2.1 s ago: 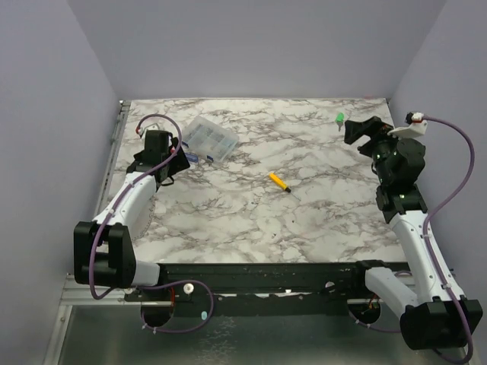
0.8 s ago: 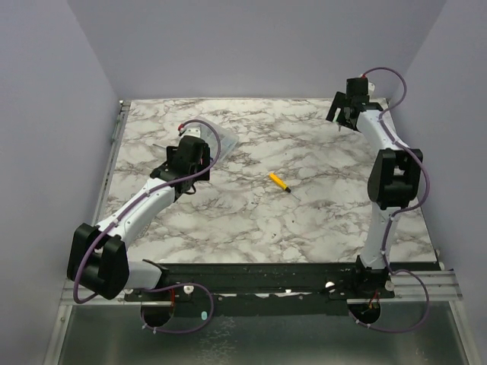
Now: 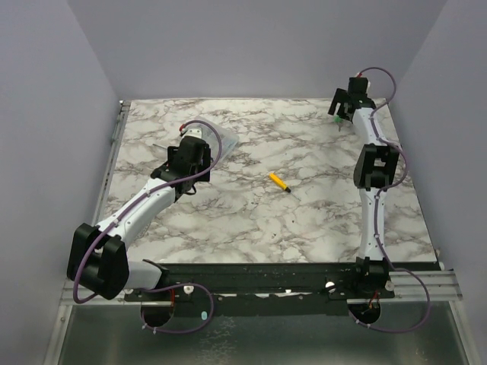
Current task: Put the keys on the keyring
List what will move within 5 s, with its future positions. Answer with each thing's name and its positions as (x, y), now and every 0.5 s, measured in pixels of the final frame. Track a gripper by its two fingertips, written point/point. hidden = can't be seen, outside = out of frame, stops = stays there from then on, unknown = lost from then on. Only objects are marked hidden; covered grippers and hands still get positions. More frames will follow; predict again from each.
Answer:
key with green tag: (339, 120) (339, 120) (332, 120) (320, 122) (323, 138) (325, 160) (328, 183) (330, 195) stops
robot's left gripper: (180, 169)/(202, 170) (181, 170)/(202, 171) (181, 170)/(202, 171) (181, 169)/(201, 170) (181, 167)/(202, 168) (183, 164)/(204, 165) (181, 164)/(203, 164) (172, 166)/(199, 165) (137, 182)/(162, 171) (134, 205)/(154, 189) (138, 203)/(157, 188)
robot's right gripper: (333, 114)/(352, 120) (336, 115)/(341, 116) (332, 118)/(332, 118) (320, 107)/(321, 107) (329, 130)/(329, 130) (341, 182)/(341, 182) (322, 174)/(343, 189) (322, 158)/(343, 172) (321, 164)/(342, 177) (314, 170)/(334, 181) (313, 169)/(333, 179)

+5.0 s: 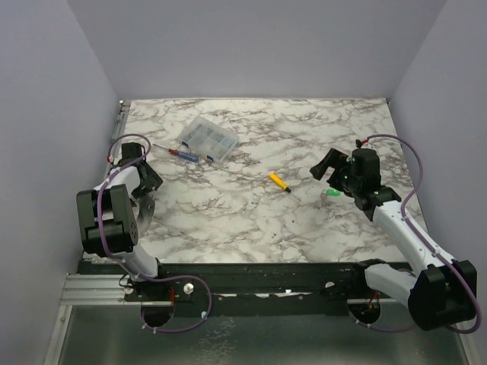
large flat metal keyring: (142, 217) (167, 215) (215, 208) (250, 206) stops
robot's left gripper: (138, 203)/(157, 188) (174, 197)/(194, 185) (229, 199)/(251, 191) (266, 205)/(288, 198) (250, 189)/(276, 189) (205, 179)/(233, 189) (201, 178)/(227, 189) (215, 168)/(235, 174) (227, 175)/(238, 179) (228, 182)/(235, 185) (231, 185)/(234, 187)
robot's right gripper: (312, 169)/(333, 179) (312, 170)/(332, 180) (312, 171)/(333, 181) (318, 167)/(340, 177) (314, 163)/(337, 168) (284, 180)/(305, 178) (263, 178)/(284, 174) (276, 181)/(298, 179) (279, 190)/(301, 187) (277, 193)/(299, 190) (277, 193)/(298, 191)

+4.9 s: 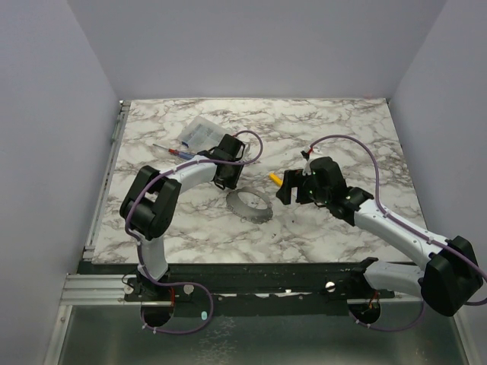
large flat metal keyring: (250, 205) (251, 205) (253, 203) (248, 191) (248, 184) (253, 194) (255, 203) (257, 207) stops
robot's left gripper: (230, 185)/(235, 187) (233, 187)/(233, 187) (237, 183)/(237, 183) (238, 167)/(238, 167) (246, 164)/(246, 164) (252, 173)/(252, 173) (254, 185)/(254, 185) stops
robot's right gripper: (277, 193)/(298, 190) (277, 194)/(298, 191) (276, 192)/(297, 189) (275, 187)/(295, 181) (273, 182)/(289, 170) (271, 199)/(278, 177) (264, 201)/(266, 186) (258, 203)/(258, 190) (256, 206)/(255, 188) (260, 210)/(260, 188) (257, 211)/(257, 191)

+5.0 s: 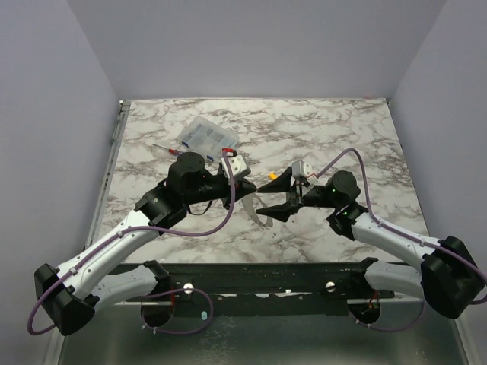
robot's left gripper: (256, 188)/(256, 188) (257, 189)/(257, 189) (257, 189)/(257, 189) (258, 190)/(258, 190) (258, 190)/(258, 190) (258, 190)/(258, 190) (258, 191)/(258, 191) (258, 191)/(258, 191) (258, 192)/(258, 192) (253, 181)/(259, 199) (241, 189)/(246, 206)
robot's right gripper: (257, 211)/(257, 191) (257, 215)/(255, 195) (253, 212)/(250, 191) (252, 201)/(252, 171) (264, 201)/(266, 182) (259, 202)/(260, 191) (257, 203)/(258, 192) (255, 198)/(256, 194) (254, 197)/(254, 197) (256, 197)/(256, 197) (267, 198)/(266, 198)

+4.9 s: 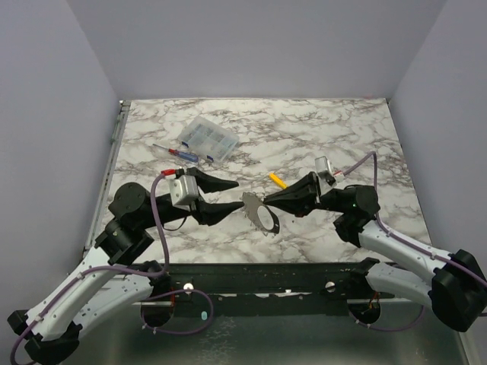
large flat metal keyring: (261, 214) (266, 211) (266, 215) (266, 218) (263, 220) (257, 211) (264, 213) (261, 206) (261, 214) (262, 224) (262, 225)
robot's left gripper: (240, 184)/(245, 202) (253, 201)/(255, 209) (259, 194)/(260, 200) (259, 189)/(262, 198) (260, 187)/(263, 196) (264, 191)/(264, 192) (261, 190)/(261, 190) (260, 188)/(260, 188) (261, 199)/(261, 199) (263, 209)/(263, 209) (263, 208)/(263, 210)
robot's right gripper: (264, 199)/(264, 199) (269, 195)/(269, 195) (266, 194)/(266, 194) (265, 194)/(265, 194) (265, 195)/(265, 195) (265, 194)/(265, 194) (267, 197)/(265, 190) (269, 198)/(271, 176) (268, 205)/(269, 188) (263, 212)/(263, 205) (263, 210)/(263, 210)

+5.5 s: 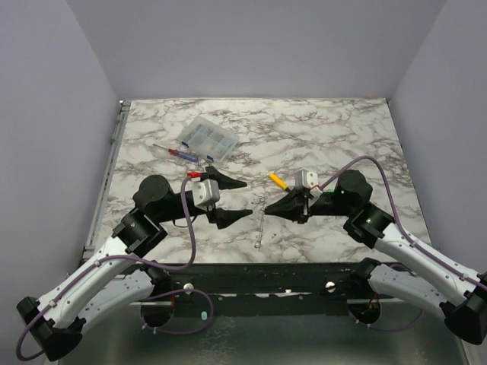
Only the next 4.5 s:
large flat metal keyring: (261, 223) (260, 215) (259, 205) (264, 215) (265, 215) (263, 215) (253, 225) (256, 221) (256, 228) (256, 224)
robot's left gripper: (248, 185)/(253, 210) (241, 173)/(252, 203) (234, 166)/(248, 194) (243, 173)/(252, 200) (245, 182)/(251, 206) (248, 185)/(253, 206) (252, 193)/(254, 207) (256, 200)/(257, 209) stops
robot's right gripper: (265, 210)/(265, 210) (268, 201)/(268, 200) (268, 187)/(268, 187) (275, 200)/(275, 200) (270, 195)/(270, 195) (265, 202)/(265, 202) (260, 209)/(260, 209) stops

